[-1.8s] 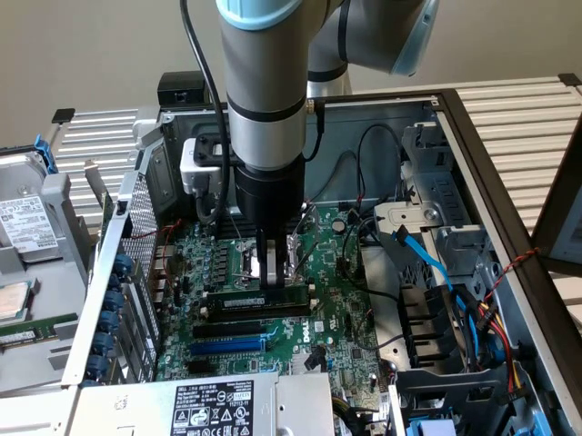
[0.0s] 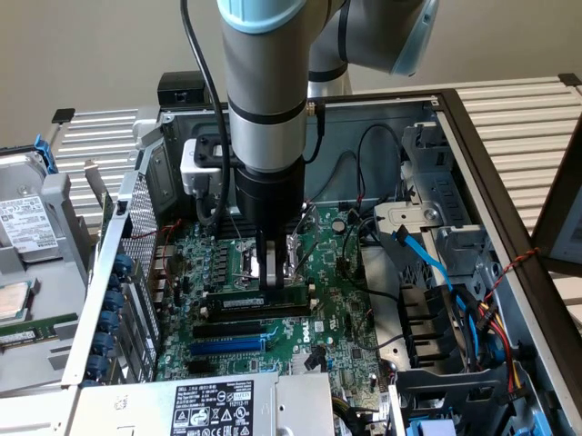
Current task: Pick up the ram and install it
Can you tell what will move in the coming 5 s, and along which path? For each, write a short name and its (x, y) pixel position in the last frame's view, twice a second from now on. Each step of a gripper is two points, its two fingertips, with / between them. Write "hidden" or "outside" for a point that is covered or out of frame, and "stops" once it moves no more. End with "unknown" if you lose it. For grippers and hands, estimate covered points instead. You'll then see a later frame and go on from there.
black two-finger gripper: (272, 298)/(272, 294) (272, 299)/(272, 295) (272, 299)/(272, 296) (272, 300)/(272, 296) (272, 300)/(272, 297) (272, 302)/(272, 296) (272, 303)/(271, 295) (272, 294)/(271, 286) stops

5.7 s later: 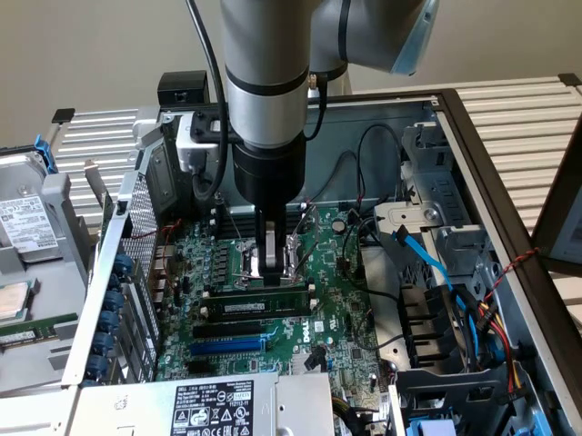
black two-finger gripper: (272, 287)/(271, 283) (277, 288)/(276, 284) (283, 289)/(282, 285) (284, 290)/(283, 287) (284, 292)/(283, 288) (284, 294)/(284, 290) (285, 296)/(284, 292) stops

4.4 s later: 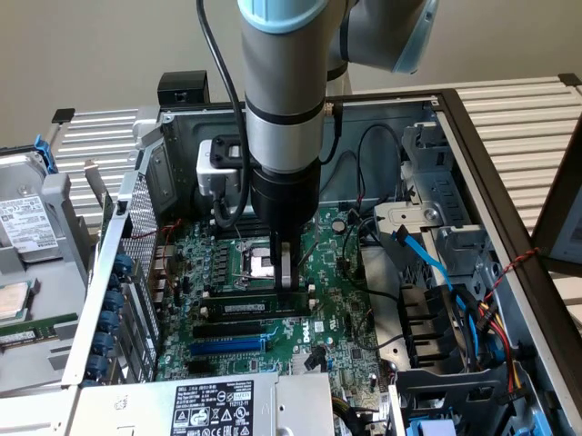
black two-finger gripper: (285, 299)/(284, 295) (285, 300)/(284, 296) (280, 294)/(280, 290) (270, 290)/(270, 287) (253, 291)/(253, 288) (247, 293)/(247, 289) (244, 295)/(244, 291) (240, 296)/(240, 293) (237, 298)/(237, 294) stops

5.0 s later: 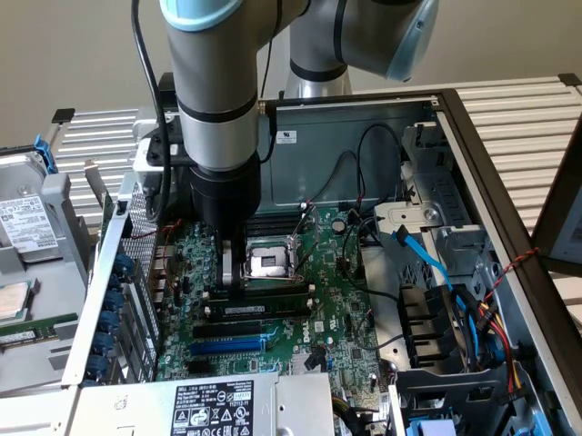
black two-finger gripper: (236, 301)/(236, 297) (236, 292)/(236, 289) (242, 287)/(242, 283) (258, 286)/(258, 282) (264, 285)/(264, 281) (267, 284)/(267, 281) stops

